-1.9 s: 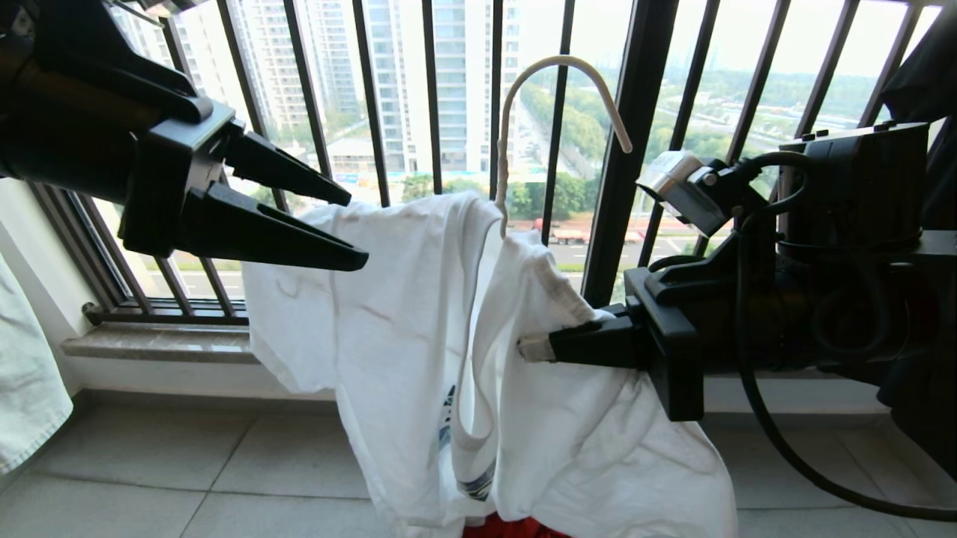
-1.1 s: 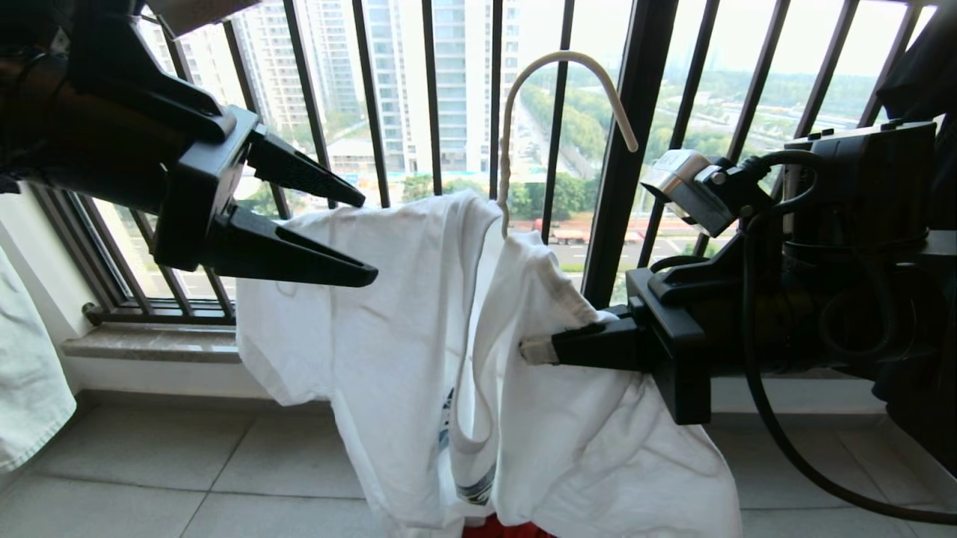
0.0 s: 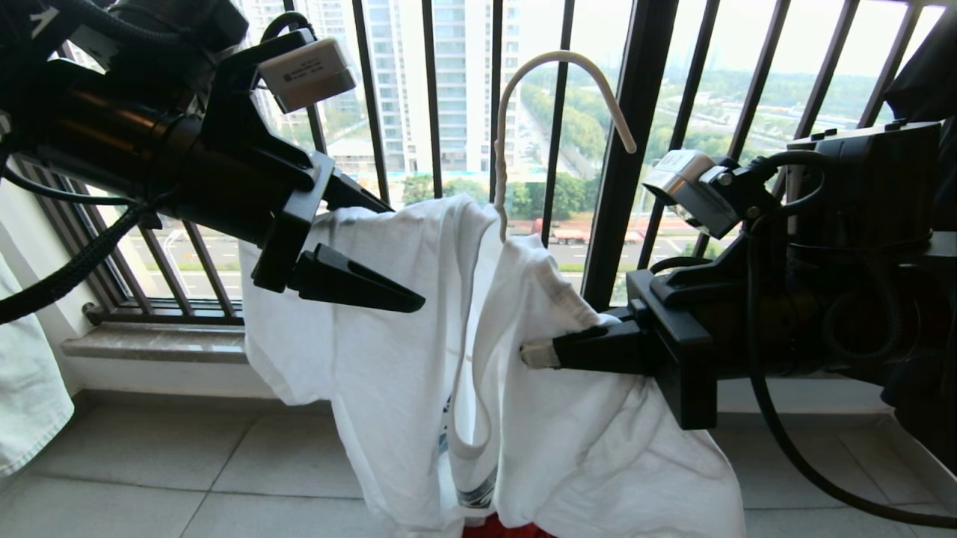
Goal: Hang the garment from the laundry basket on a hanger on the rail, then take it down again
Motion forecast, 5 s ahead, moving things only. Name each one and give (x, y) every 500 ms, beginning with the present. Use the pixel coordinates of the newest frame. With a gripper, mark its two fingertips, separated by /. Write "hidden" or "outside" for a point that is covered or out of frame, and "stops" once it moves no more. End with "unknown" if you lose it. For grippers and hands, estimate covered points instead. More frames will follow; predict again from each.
white printed T-shirt: (481, 381) (476, 385) (474, 389) (474, 387) (464, 384) (449, 383) (433, 384) (417, 385) (364, 380) (303, 361) (274, 352)
beige wire hanger: (492, 275) (489, 280) (489, 285) (486, 281) (477, 273) (458, 268) (432, 263) (406, 259) (352, 235) (276, 199) (222, 191)
robot's left gripper: (415, 227)/(424, 300) (416, 238)/(421, 280) (422, 261)/(423, 269) (432, 279)/(433, 287) (419, 281)/(420, 288) (416, 273)/(416, 279) (398, 278)/(398, 284) (364, 284)/(363, 289) (308, 270)/(306, 274) (217, 235)/(214, 237) (149, 228)/(144, 229)
robot's right gripper: (527, 356)/(528, 351) (528, 354)/(528, 349) (529, 348)/(529, 343) (531, 335)/(532, 331) (534, 304)/(535, 299) (534, 315)/(539, 289) (537, 317)/(549, 273) (548, 255)/(571, 224) (600, 228)/(627, 214) (656, 239)/(657, 239) (662, 233)/(663, 233)

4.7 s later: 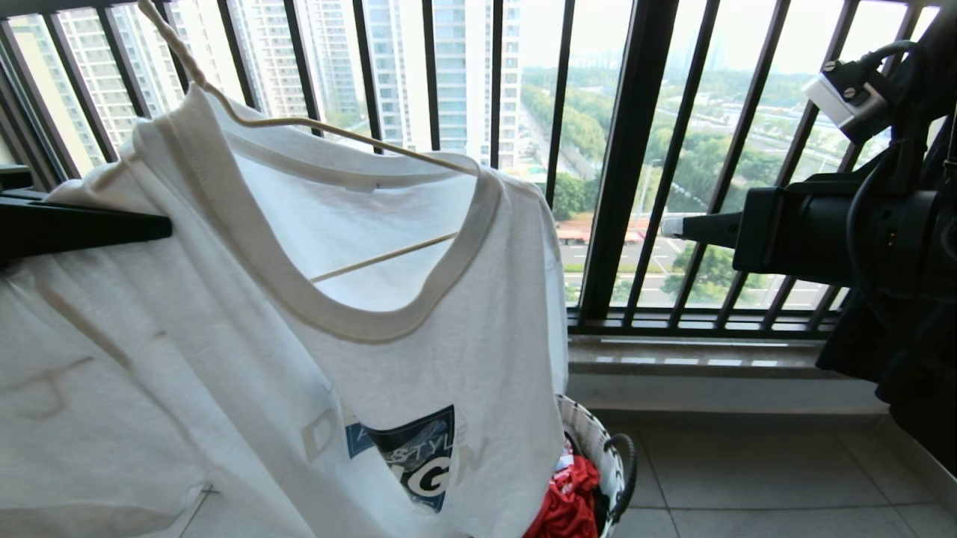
white printed T-shirt: (284, 344) (265, 359) (281, 359) (305, 379) (318, 389) (327, 395) (338, 404) (344, 410) (347, 411) stops
beige wire hanger: (232, 179) (213, 202) (229, 206) (266, 241) (275, 261) (283, 275) (293, 294) (299, 302) (299, 305) (299, 307) (303, 312)
robot's left gripper: (173, 219)/(168, 221) (148, 252)/(144, 253) (159, 252)/(151, 253) (186, 285)/(176, 286) (180, 317)/(166, 321) (169, 341)/(152, 347) (167, 365)/(149, 374) (167, 384)/(147, 394) (164, 385)/(144, 396) stops
robot's right gripper: (666, 233)/(668, 234) (663, 241)/(664, 241) (660, 249)/(662, 249) (663, 253)/(664, 253) (675, 242)/(677, 242) stops

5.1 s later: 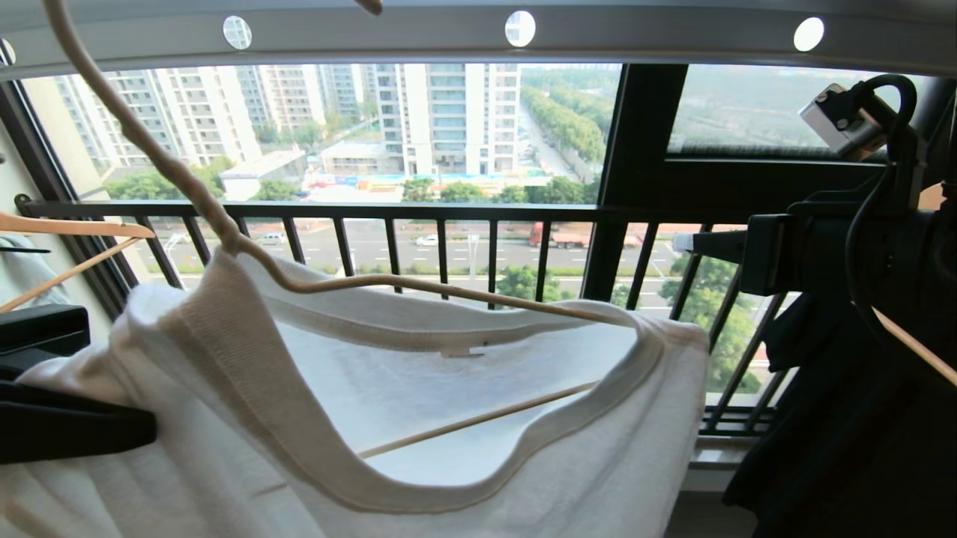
white printed T-shirt: (351, 418) (370, 426) (341, 420) (292, 409) (257, 403) (235, 403) (208, 403) (204, 402) (222, 413) (245, 426) (262, 424)
beige wire hanger: (304, 314) (322, 330) (295, 321) (239, 301) (190, 292) (155, 293) (140, 299) (141, 297) (173, 317) (218, 339) (257, 330)
robot's left gripper: (169, 399)/(148, 411) (207, 419)/(188, 430) (205, 394)/(192, 402) (124, 395)/(112, 403) (94, 377)/(85, 384) (58, 374)/(56, 378) (42, 385)/(42, 387) (37, 366)/(37, 368) (101, 370)/(103, 373) (153, 379)/(156, 382) (227, 347)/(231, 349)
robot's right gripper: (680, 246)/(681, 246) (727, 227)/(728, 227) (771, 243)/(772, 243) (755, 271)/(756, 271) (754, 268)/(755, 268) (737, 278)/(739, 278) (737, 277)/(738, 277) (740, 275)/(741, 275) (741, 274)/(742, 274) (737, 276)/(739, 276) (742, 267)/(743, 267)

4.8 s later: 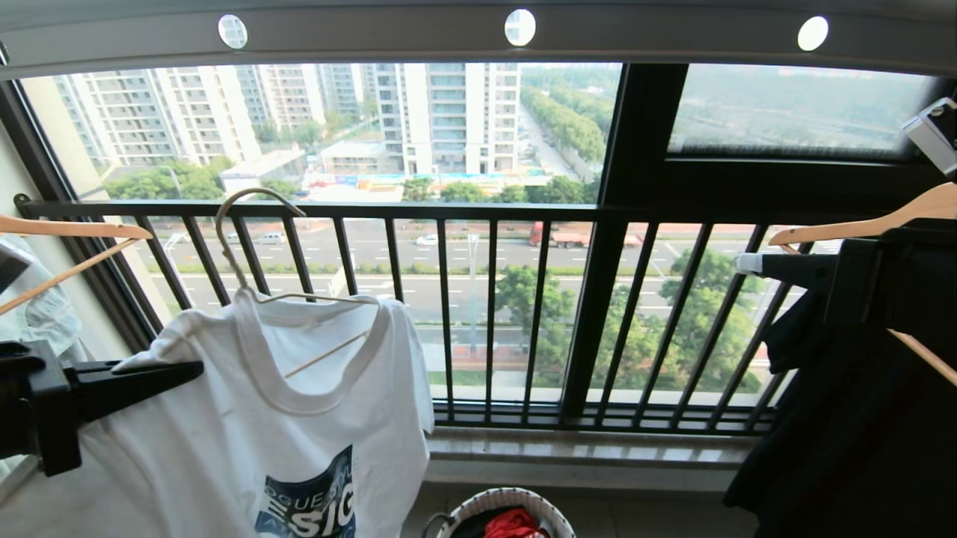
white printed T-shirt: (257, 426) (267, 421) (239, 411) (208, 399) (176, 388) (146, 376) (142, 374) (125, 376) (118, 368) (120, 366) (126, 366)
beige wire hanger: (244, 336) (271, 322) (214, 308) (162, 282) (111, 256) (62, 231) (51, 226) (34, 228) (33, 211) (37, 204) (43, 201)
robot's left gripper: (198, 359)/(201, 361) (238, 351)/(243, 354) (163, 358)/(171, 360) (73, 369)/(82, 369) (0, 337)/(11, 335) outside outside outside outside (6, 256)/(18, 253) (13, 242)/(24, 238)

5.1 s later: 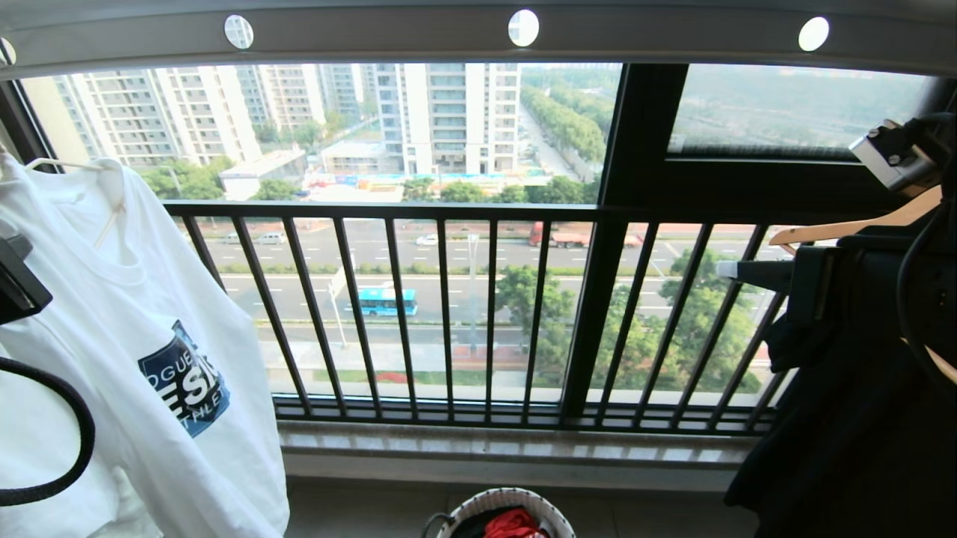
white printed T-shirt: (127, 366) (122, 361) (144, 368) (163, 368) (156, 370) (135, 376) (132, 377) (139, 374) stops
beige wire hanger: (45, 200) (54, 195) (69, 208) (79, 213) (75, 218) (63, 225) (61, 226) (65, 223) (68, 224) stops
robot's left gripper: (20, 244)/(31, 240) (40, 228)/(50, 224) (66, 244)/(76, 241) (53, 255)/(100, 241) (17, 297)/(116, 277) outside/(70, 319) outside outside outside outside outside
robot's right gripper: (722, 274)/(723, 274) (720, 276)/(721, 276) (716, 279)/(717, 279) (715, 280)/(717, 280) (715, 280)/(717, 280) (716, 280)/(717, 280) (716, 279)/(718, 279) (714, 282)/(715, 282) (703, 293)/(705, 293) (700, 296)/(702, 296) (699, 299)/(700, 299)

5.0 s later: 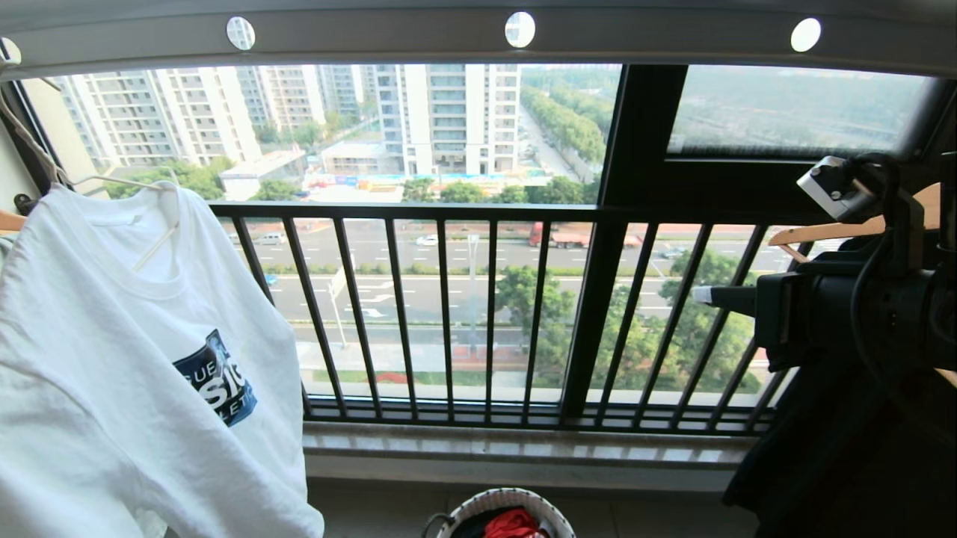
beige wire hanger: (75, 221) (64, 225) (60, 229) (53, 232) (42, 237) (34, 239) (31, 240) (34, 238) (40, 238) (53, 232) (68, 223)
robot's left gripper: outside outside/(70, 485) (19, 483)/(36, 483) outside outside outside outside outside outside outside outside

